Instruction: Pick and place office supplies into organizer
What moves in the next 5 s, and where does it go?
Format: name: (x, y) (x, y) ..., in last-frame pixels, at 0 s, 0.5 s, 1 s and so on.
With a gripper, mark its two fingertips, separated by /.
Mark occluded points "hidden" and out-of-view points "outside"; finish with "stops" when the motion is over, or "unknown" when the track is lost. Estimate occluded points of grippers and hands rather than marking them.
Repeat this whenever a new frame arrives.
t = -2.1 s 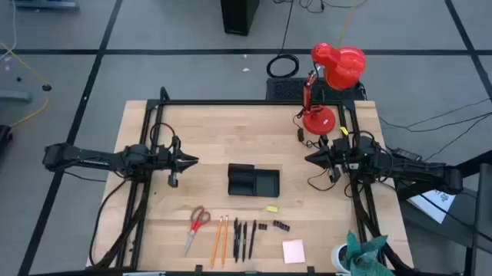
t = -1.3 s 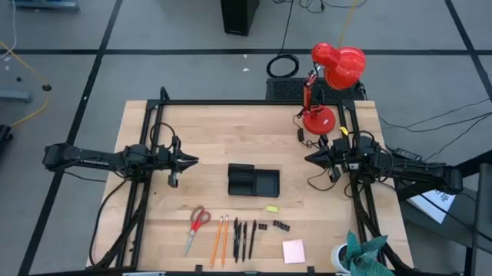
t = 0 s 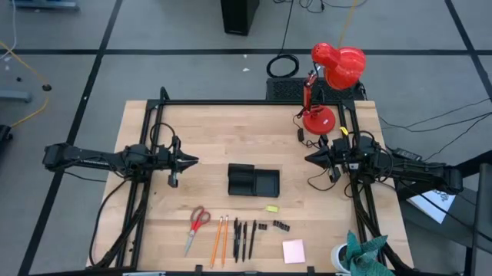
robot's left gripper: (199, 159)/(199, 162) (199, 159)/(199, 162) (199, 159)/(199, 162) (199, 159)/(199, 162) (199, 159)/(199, 162) (199, 159)/(199, 162) (199, 159)/(199, 162) (199, 158)/(199, 161) (197, 152)/(198, 154) (198, 151)/(198, 153) (197, 147)/(198, 150)
robot's right gripper: (304, 160)/(304, 160) (304, 160)/(304, 160) (304, 160)/(304, 160) (305, 160)/(305, 160) (305, 160)/(305, 160) (305, 160)/(305, 160) (305, 160)/(305, 160) (304, 160)/(304, 160) (306, 158)/(306, 158) (296, 171)/(295, 169) (277, 191)/(275, 184)

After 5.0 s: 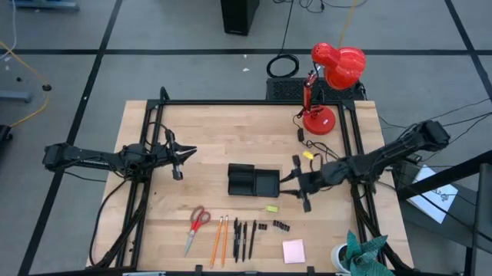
black binder clip: (262, 226) (262, 226) (262, 226) (262, 226) (262, 226) (262, 226) (262, 226) (262, 225) (261, 228) (252, 222) hidden
robot's right gripper: (276, 192)/(274, 185) (264, 212)/(263, 201) (264, 232)/(262, 222) (263, 238)/(261, 228) (261, 234)/(259, 225) (262, 236)/(260, 227) (262, 234)/(261, 225) (261, 229)/(260, 223) (261, 228)/(261, 227) (253, 219)/(253, 219) (242, 194)/(242, 194)

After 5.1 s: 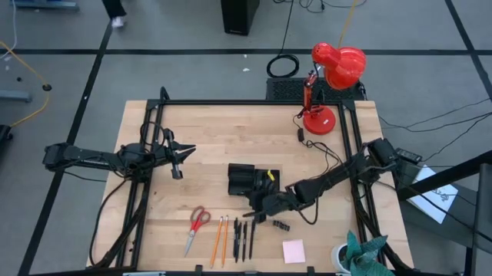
robot's right gripper: (242, 192)/(242, 192) (246, 185)/(246, 185) (242, 186)/(242, 186) (241, 187)/(242, 185) (240, 189)/(241, 184) (257, 227)/(255, 218) (272, 241)/(271, 230) (273, 239)/(272, 229) (275, 230)/(275, 221) (275, 230)/(276, 221) (276, 228)/(276, 227)

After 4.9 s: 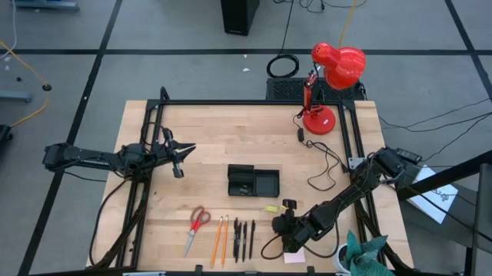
black binder clip: (276, 224) (269, 223) (264, 222) hidden hidden hidden (241, 189) stops
robot's right gripper: (276, 228)/(276, 227) (273, 226)/(273, 226) (257, 211)/(257, 211) (245, 186)/(245, 186) (242, 184)/(242, 184) (242, 185)/(242, 184) (241, 188)/(242, 184) (254, 218)/(254, 208) (269, 239)/(268, 227) (273, 238)/(273, 226) (281, 238)/(281, 226)

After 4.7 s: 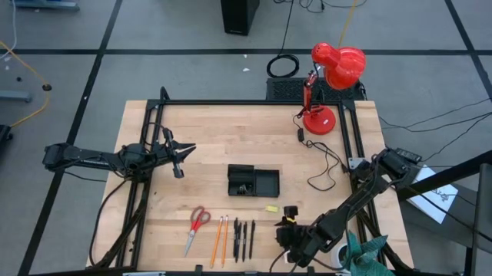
robot's right gripper: (276, 238)/(275, 226) (283, 237)/(283, 226) (283, 234)/(283, 226) (285, 229)/(285, 228) (278, 230)/(278, 230) (250, 201)/(250, 201) (244, 188)/(244, 188) (247, 183)/(247, 183) (248, 184)/(248, 184) (246, 185)/(246, 183) (246, 191)/(246, 185)

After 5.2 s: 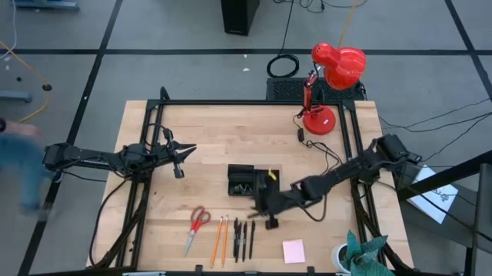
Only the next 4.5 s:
robot's right gripper: (251, 208)/(250, 201) (264, 222)/(263, 213) (268, 221)/(268, 212) (269, 215)/(270, 206) (271, 214)/(272, 205) (273, 212)/(274, 205) (272, 210)/(272, 208) (270, 211)/(270, 210) (271, 213)/(271, 212) (271, 220)/(272, 210)

